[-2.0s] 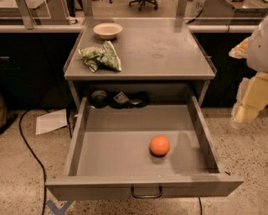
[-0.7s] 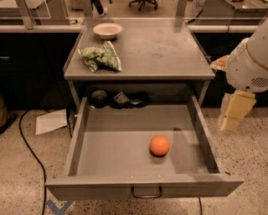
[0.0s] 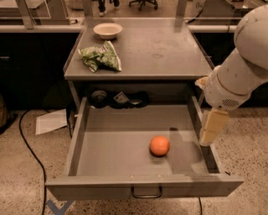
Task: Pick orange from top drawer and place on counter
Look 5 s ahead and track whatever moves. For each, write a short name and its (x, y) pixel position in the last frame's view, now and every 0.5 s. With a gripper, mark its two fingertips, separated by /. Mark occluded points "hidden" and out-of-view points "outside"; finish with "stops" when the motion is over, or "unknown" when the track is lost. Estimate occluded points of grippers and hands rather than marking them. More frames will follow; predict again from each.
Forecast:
robot gripper: (196, 83)/(204, 144) (193, 85)/(202, 145) (187, 91)/(196, 149) (178, 97)/(187, 151) (171, 102)/(179, 155) (164, 107)/(171, 159) (157, 114)/(164, 165) (154, 120)/(161, 169) (152, 125)/(160, 173) (152, 127)/(159, 173) (151, 130)/(157, 170)

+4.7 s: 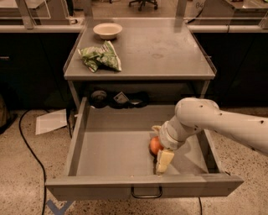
orange: (160, 146) (158, 146) (157, 146) (155, 140) (151, 121) (147, 102) (151, 78) (156, 56) (156, 52) stops
robot gripper: (152, 128)/(159, 173) (151, 131)/(156, 168) (149, 134)/(153, 163) (147, 130)/(150, 154) (143, 110)/(146, 136) (138, 91)/(142, 118) (141, 66)/(146, 94) (147, 44)/(150, 72) (146, 40)/(149, 68) (145, 43)/(149, 67) (146, 46)/(149, 67)

